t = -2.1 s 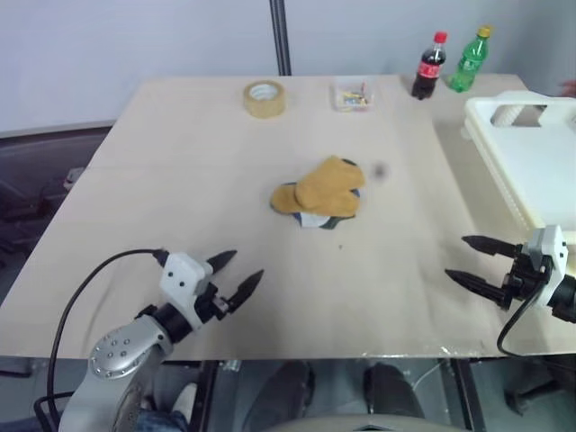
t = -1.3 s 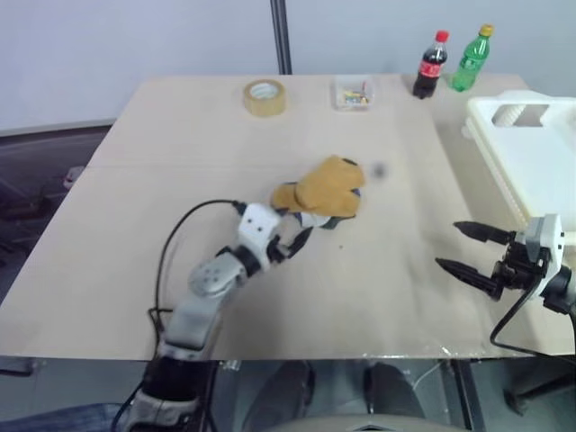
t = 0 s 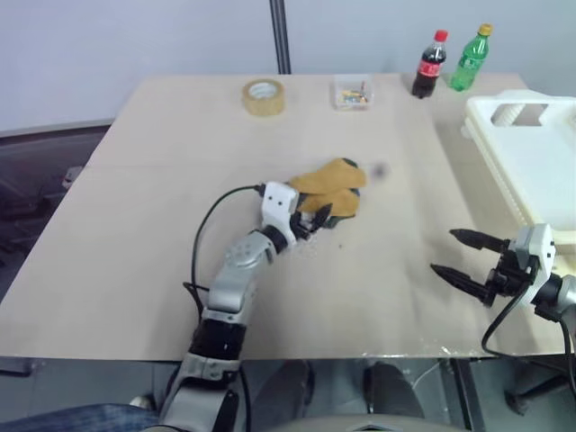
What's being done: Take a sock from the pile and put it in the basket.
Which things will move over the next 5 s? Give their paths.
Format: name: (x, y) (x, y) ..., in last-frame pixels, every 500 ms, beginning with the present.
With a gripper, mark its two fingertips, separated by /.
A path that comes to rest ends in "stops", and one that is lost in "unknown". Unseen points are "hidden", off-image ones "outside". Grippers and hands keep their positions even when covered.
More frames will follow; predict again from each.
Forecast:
mustard yellow sock: (330, 177) (330, 177) (329, 177) (335, 183) (373, 259) (374, 267) stops
blue sock: (320, 193) (320, 193) (320, 193) (320, 193) (320, 193) (320, 193) (320, 193) (320, 193) (320, 193) (319, 195) (314, 208)
left gripper: (306, 194)/(331, 203) (308, 197)/(338, 194) (314, 194)/(320, 191) (328, 202)/(332, 198) (352, 276)/(356, 273) (345, 281)/(353, 283) (320, 261)/(349, 277) (283, 218)/(309, 222) (290, 212)/(303, 202) (293, 214)/(298, 207) (300, 223)/(305, 215)
right gripper: (449, 231)/(430, 265) (446, 232)/(428, 266) (445, 232)/(426, 267) (442, 236)/(423, 269) (451, 235)/(431, 269) (451, 239)/(433, 274) (448, 238)/(430, 274) (439, 237)/(423, 273) (435, 235)/(417, 270) (431, 230)/(413, 267) (429, 231)/(412, 269)

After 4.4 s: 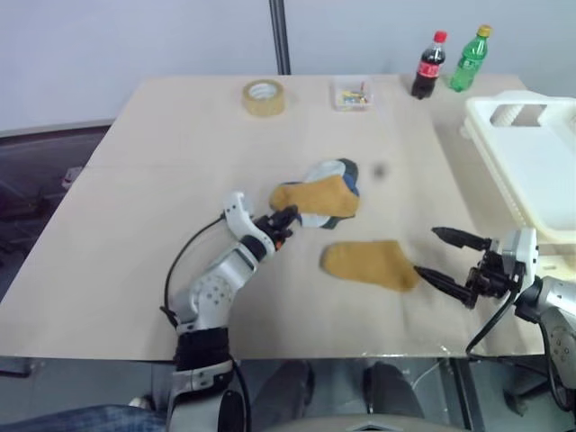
mustard yellow sock: (317, 198) (320, 203) (329, 193) (338, 179) (342, 170) (339, 172) (336, 173) stops
light grey sock: (321, 193) (321, 198) (326, 191) (333, 177) (337, 168) (336, 170) (335, 172) stops
blue sock: (320, 193) (318, 201) (320, 197) (328, 184) (331, 175) (332, 175) (333, 175) (331, 175) stops
dark green sock: (337, 194) (337, 198) (342, 193) (349, 183) (353, 175) stops
left gripper: (292, 212)/(297, 205) (296, 222)/(301, 216) (307, 208)/(312, 201) (316, 189)/(320, 183) (320, 177)/(324, 170) (311, 177)/(317, 167) (306, 176)/(313, 165) (303, 173)/(309, 163) (302, 172)/(309, 162) (302, 173)/(308, 166) (291, 170)/(296, 160)
right gripper: (431, 229)/(413, 266) (429, 231)/(412, 269) (430, 231)/(413, 269) (431, 231)/(414, 268) (431, 232)/(413, 268) (429, 233)/(410, 270) (425, 235)/(406, 272) (424, 239)/(405, 275) (422, 240)/(403, 277) (416, 241)/(396, 278) (416, 241)/(396, 278)

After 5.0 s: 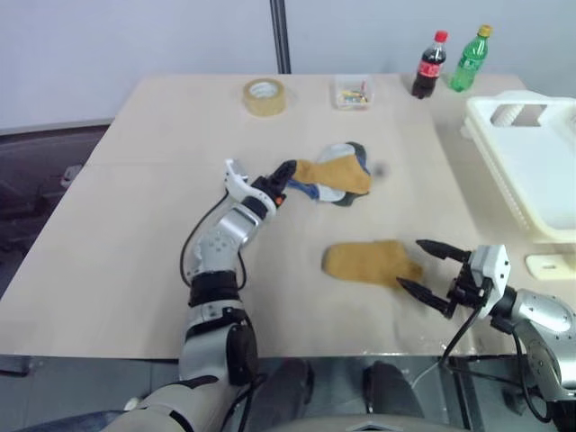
mustard yellow sock: (334, 174) (335, 174) (334, 184) (334, 196) (335, 206) (336, 215) (344, 220) (364, 245) (375, 261) (368, 262) (366, 264)
left gripper: (291, 170)/(296, 160) (300, 171)/(305, 163) (306, 183)/(311, 178) (311, 201)/(315, 197) (312, 210)/(315, 206) (312, 219)/(316, 216) (318, 220)/(321, 216) (327, 244)/(330, 241) (332, 260)/(340, 256) (328, 262)/(350, 254) (319, 262)/(340, 255)
right gripper: (416, 241)/(396, 278) (416, 244)/(396, 281) (416, 244)/(396, 281) (416, 244)/(397, 281) (398, 237)/(384, 262) (380, 230)/(372, 242) (374, 220)/(370, 223) (405, 250)/(400, 251) (419, 260)/(411, 265) (399, 233)/(380, 254) (383, 244)/(365, 269)

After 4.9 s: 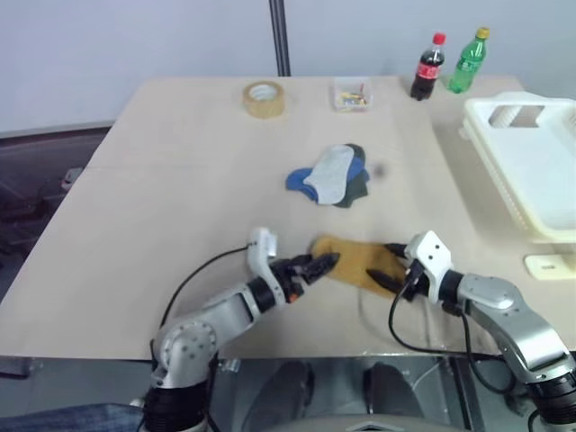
mustard yellow sock: (369, 266) (369, 266) (370, 266) (375, 266) (385, 264) (386, 264) (385, 264) (389, 264) (396, 264) (401, 265) (410, 267)
mustard yellow sock: (366, 264) (366, 264) (368, 263) (378, 258) (396, 258) (402, 258) (403, 258) (402, 258) (403, 258) (405, 260) (413, 263)
left gripper: (317, 261)/(340, 254) (327, 266)/(342, 261) (342, 266)/(358, 261) (354, 256)/(362, 254) (369, 257)/(378, 257) (375, 256)/(386, 255) (352, 252)/(362, 248) (364, 269)/(376, 273) (377, 252)/(390, 252) (401, 255)/(412, 255) (416, 263)/(428, 264)
right gripper: (383, 245)/(365, 270) (381, 243)/(364, 267) (381, 242)/(363, 266) (380, 241)/(363, 266) (406, 240)/(387, 269) (426, 242)/(403, 273) (419, 240)/(397, 272) (413, 239)/(393, 272) (411, 239)/(391, 272) (410, 238)/(391, 274) (458, 235)/(430, 263)

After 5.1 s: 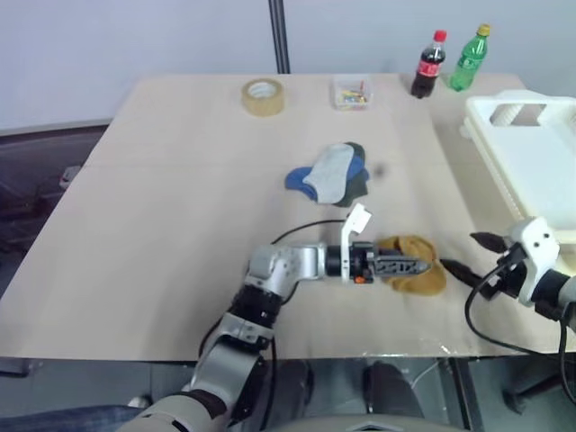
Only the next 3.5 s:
mustard yellow sock: (411, 267) (411, 267) (411, 267) (406, 266) (407, 266) (511, 159) (552, 171) (566, 171)
mustard yellow sock: (415, 264) (414, 264) (414, 265) (408, 264) (409, 263) (515, 156) (554, 168) (567, 168)
left gripper: (419, 265)/(431, 266) (418, 268)/(430, 271) (409, 271)/(422, 276) (372, 243)/(385, 277) (372, 220)/(389, 257) (373, 166)/(397, 210) (376, 166)/(403, 206) (376, 168)/(403, 207)
right gripper: (470, 235)/(439, 260) (445, 244)/(420, 267) (436, 257)/(412, 274) (423, 268)/(407, 273) (420, 267)/(409, 272) (514, 164)/(505, 166) (552, 174)/(545, 178) (561, 163)/(553, 168)

